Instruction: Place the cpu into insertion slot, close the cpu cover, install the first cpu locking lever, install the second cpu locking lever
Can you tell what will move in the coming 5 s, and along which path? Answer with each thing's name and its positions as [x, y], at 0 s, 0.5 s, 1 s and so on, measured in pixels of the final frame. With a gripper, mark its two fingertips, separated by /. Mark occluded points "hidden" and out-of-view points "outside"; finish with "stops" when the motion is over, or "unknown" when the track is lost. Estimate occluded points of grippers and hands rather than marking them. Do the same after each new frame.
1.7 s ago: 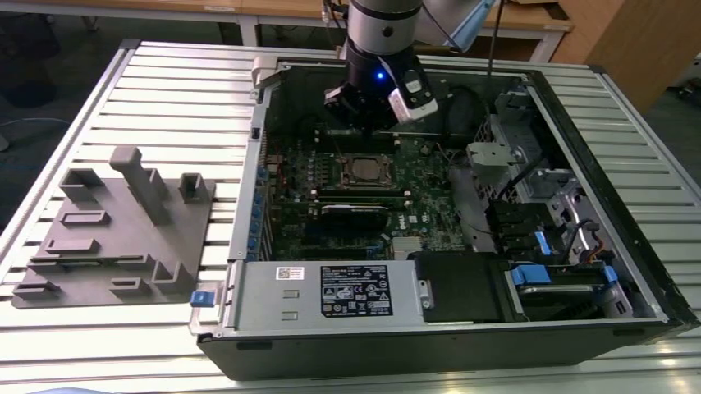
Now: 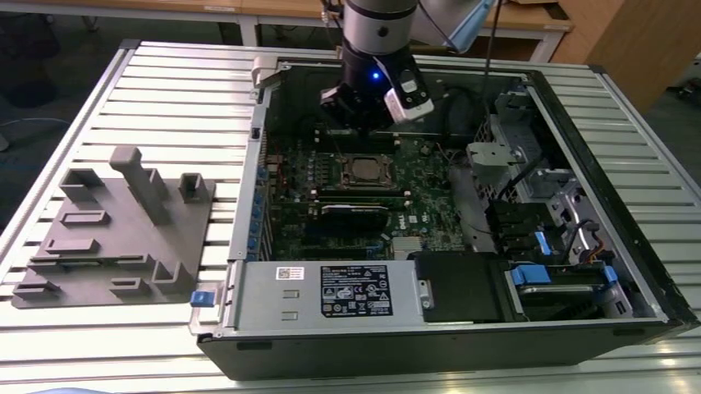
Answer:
gripper: [362, 143]/[361, 143] [360, 143]/[359, 143] [359, 143]/[359, 143] [358, 143]/[358, 143] [357, 143]/[357, 143] [357, 143]/[356, 143] [356, 143]/[355, 143] [352, 143]/[352, 143] [348, 143]/[348, 143] [344, 143]/[344, 143] [342, 143]/[341, 143]

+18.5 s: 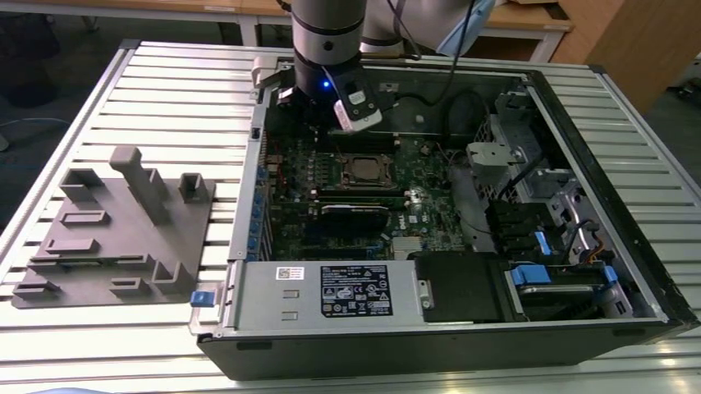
gripper: [323, 137]/[323, 137] [322, 137]/[322, 137] [320, 137]/[320, 137] [319, 136]/[319, 136] [319, 133]/[319, 133] [319, 130]/[319, 130] [319, 128]/[319, 128] [321, 127]/[320, 127] [323, 126]/[323, 126] [327, 126]/[327, 126] [331, 126]/[331, 126]

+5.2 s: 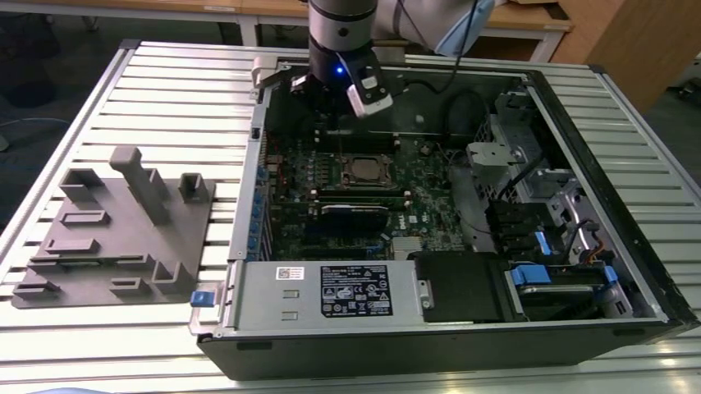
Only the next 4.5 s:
metal cpu locking lever: [341, 141] [343, 141] [346, 140] [350, 141] [354, 143] [358, 145] stops
gripper: [333, 125]/[333, 125] [337, 125]/[337, 125] [340, 125]/[340, 125] [343, 125]/[343, 125] [345, 125]/[345, 125] [348, 125]/[348, 125] [349, 125]/[348, 125] [349, 125]/[348, 125] [351, 126]/[351, 126] [356, 128]/[355, 128]

